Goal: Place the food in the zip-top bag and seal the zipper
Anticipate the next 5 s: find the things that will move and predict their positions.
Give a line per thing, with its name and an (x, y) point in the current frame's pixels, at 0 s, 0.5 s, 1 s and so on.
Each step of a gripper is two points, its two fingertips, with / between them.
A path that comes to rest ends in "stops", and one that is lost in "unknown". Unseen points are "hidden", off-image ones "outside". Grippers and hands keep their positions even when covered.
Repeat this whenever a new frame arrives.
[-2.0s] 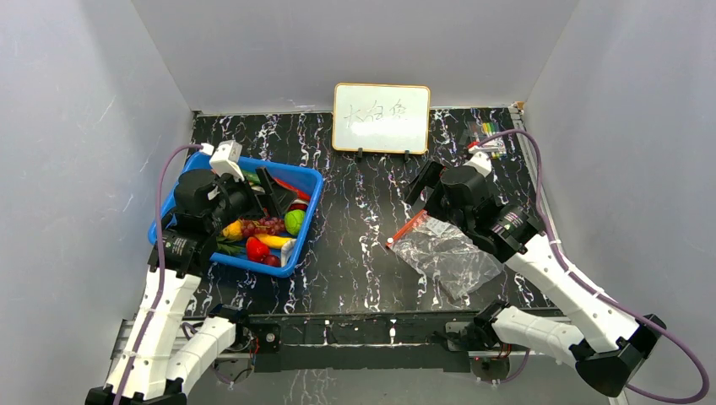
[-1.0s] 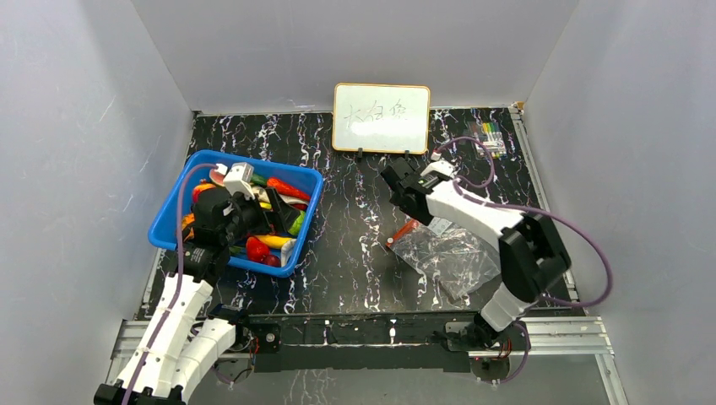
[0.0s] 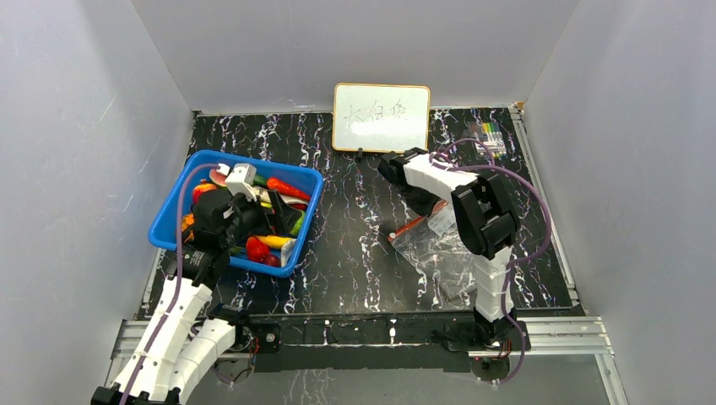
clear zip-top bag with orange zipper: (444, 251) (436, 238) (417, 219) (395, 217) (379, 216) (369, 218) (363, 218) (359, 219) (362, 206) (369, 206) (386, 205)
robot's left gripper: (274, 209)/(301, 212) (278, 211)/(304, 214) (294, 215)/(313, 212) (316, 211)/(329, 202) (333, 211)/(345, 203) (333, 206)/(335, 205) (334, 201)/(334, 201) (333, 200)/(333, 200) (321, 196)/(321, 196) (312, 199)/(330, 195) (271, 206)/(301, 195)
robot's right gripper: (430, 215)/(430, 215) (423, 201)/(423, 201) (391, 210)/(391, 210) (371, 207)/(371, 207) (354, 207)/(354, 207) (352, 210)/(352, 210) (342, 210)/(355, 211) (348, 206)/(356, 205) (392, 179)/(392, 179) (389, 188)/(389, 188) (393, 193)/(393, 193)

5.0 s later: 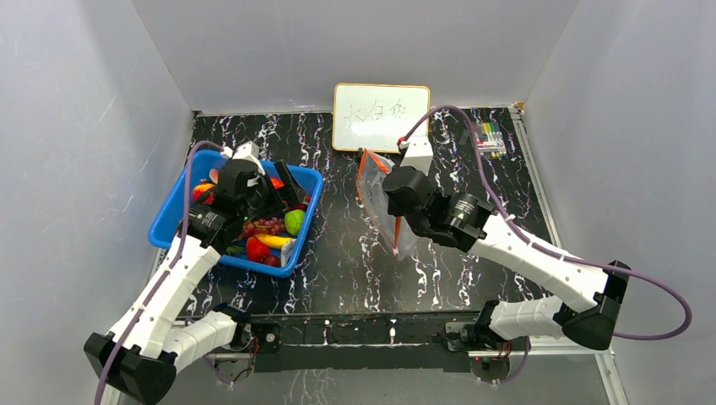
clear zip-top bag with orange zipper: (387, 205) (388, 212) (387, 215) (384, 218) (384, 219) (383, 219) (372, 215) (355, 214) (335, 223) (328, 226) (328, 225)
bunch of red grapes: (263, 226) (263, 226) (263, 226) (263, 226) (263, 226) (266, 213) (289, 199) (292, 185) (308, 182) (316, 184) (310, 188)
robot's left gripper: (277, 203)/(306, 193) (244, 215)/(261, 206) (244, 215)/(254, 210) (252, 220)/(256, 218) (254, 218)/(254, 218) (257, 196)/(257, 196) (279, 178)/(279, 178) (293, 156)/(293, 156) (301, 148)/(301, 148) (306, 158)/(306, 158) (306, 169)/(306, 169)
robot's right gripper: (393, 191)/(393, 191) (392, 202)/(392, 202) (391, 207)/(391, 207) (386, 208)/(386, 208) (386, 209)/(386, 209) (383, 210)/(383, 210) (371, 204)/(371, 204) (352, 204)/(352, 204) (331, 208)/(331, 208) (325, 207)/(325, 207) (325, 204)/(325, 204)

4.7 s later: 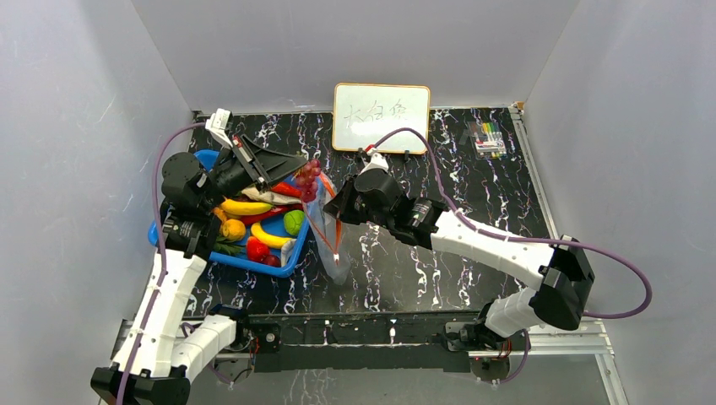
clear zip-top bag with orange zipper: (328, 225) (328, 224) (327, 224) (326, 222) (331, 224) (335, 231) (333, 230) (332, 228) (331, 224) (335, 220) (351, 217)
bunch of red grapes: (310, 181) (310, 192) (311, 203) (315, 210) (323, 220) (330, 220) (327, 220) (327, 219) (327, 216) (332, 213) (352, 209)
robot's left gripper: (306, 160)/(306, 160) (306, 171)/(306, 171) (306, 185)/(306, 185) (298, 191)/(309, 186) (285, 194)/(302, 189) (298, 200)/(308, 195) (303, 202)/(303, 202) (310, 195)/(310, 195) (314, 181)/(314, 181) (320, 184)/(320, 184) (312, 185)/(312, 185)
robot's right gripper: (325, 207)/(325, 207) (325, 203)/(325, 203) (323, 204)/(323, 204) (323, 205)/(323, 205) (329, 202)/(329, 202) (324, 207)/(324, 207) (326, 207)/(326, 207) (336, 193)/(348, 192) (323, 188)/(341, 186) (324, 189)/(341, 188) (383, 182)/(383, 182)

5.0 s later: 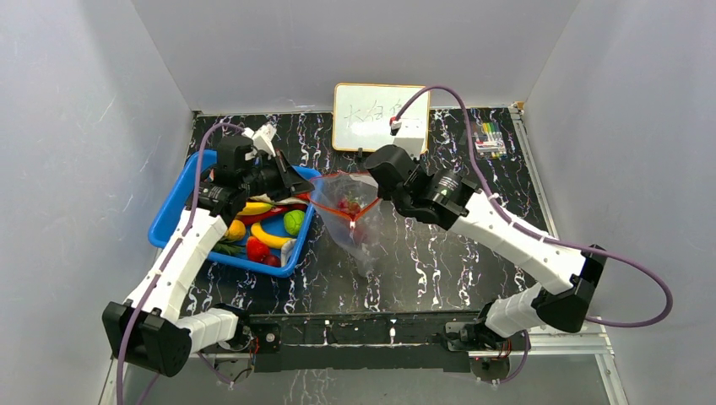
clear zip-top bag with orange zipper: (349, 217) (375, 218) (397, 218) (394, 220) (391, 222) (390, 223) (388, 225) (388, 225) (387, 225) (384, 224) (378, 222)
bunch of red grapes: (350, 208) (374, 216) (394, 223) (391, 225) (389, 227) (388, 228) (387, 229) (386, 230) (384, 230) (381, 230) (378, 230)
yellow banana: (246, 207) (246, 207) (246, 207) (246, 207) (246, 207) (246, 207) (246, 207) (247, 209) (247, 210) (249, 202) (262, 221)
robot's left gripper: (314, 186)/(314, 186) (314, 190)/(328, 186) (269, 196)/(299, 188) (256, 210)/(275, 194) (243, 211)/(255, 193) (241, 218)/(249, 201) (242, 219)/(248, 202) (245, 216)/(247, 207) (240, 217)/(244, 210) (238, 207)/(243, 203) (239, 214)/(256, 204)
robot's right gripper: (387, 179)/(387, 179) (399, 184)/(399, 184) (403, 188)/(403, 188) (399, 188)/(399, 188) (398, 189)/(398, 189) (395, 190)/(395, 190) (393, 192)/(393, 192) (389, 195)/(389, 195) (388, 196)/(388, 196) (384, 193)/(384, 193) (379, 193)/(379, 193)

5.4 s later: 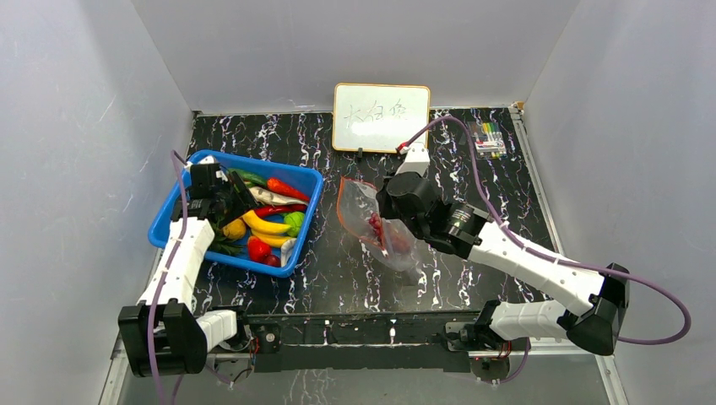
yellow banana: (263, 223) (263, 223) (263, 223) (260, 212) (261, 201) (269, 187) (281, 177) (317, 186) (346, 191) (352, 216) (357, 240)
robot's left gripper: (238, 214)/(255, 203) (237, 208)/(251, 201) (244, 210)/(255, 205) (245, 207)/(249, 205) (236, 179)/(241, 176) (256, 160)/(260, 159) (266, 143)/(270, 143) (315, 152)/(319, 154) (346, 152)/(351, 157) (351, 157)/(356, 162) (351, 182)/(356, 188)

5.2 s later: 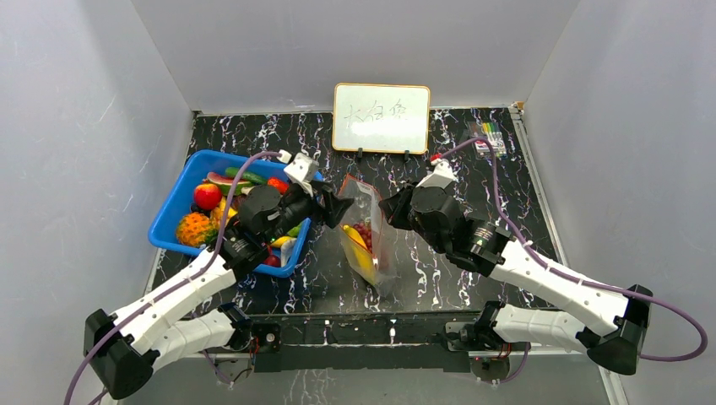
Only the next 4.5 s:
bunch of red grapes: (364, 236) (360, 235) (365, 228) (375, 228) (379, 233) (379, 236) stops
yellow banana: (359, 252) (355, 249) (360, 239) (373, 244) (381, 250) stops
robot's left gripper: (335, 186)/(354, 199) (345, 208)/(345, 208) (350, 199)/(350, 199) (338, 188)/(355, 192) (293, 188)/(321, 183) (264, 185)/(286, 174) (250, 200)/(261, 186) (253, 201)/(259, 187) (257, 202)/(263, 189) (260, 202)/(264, 193)

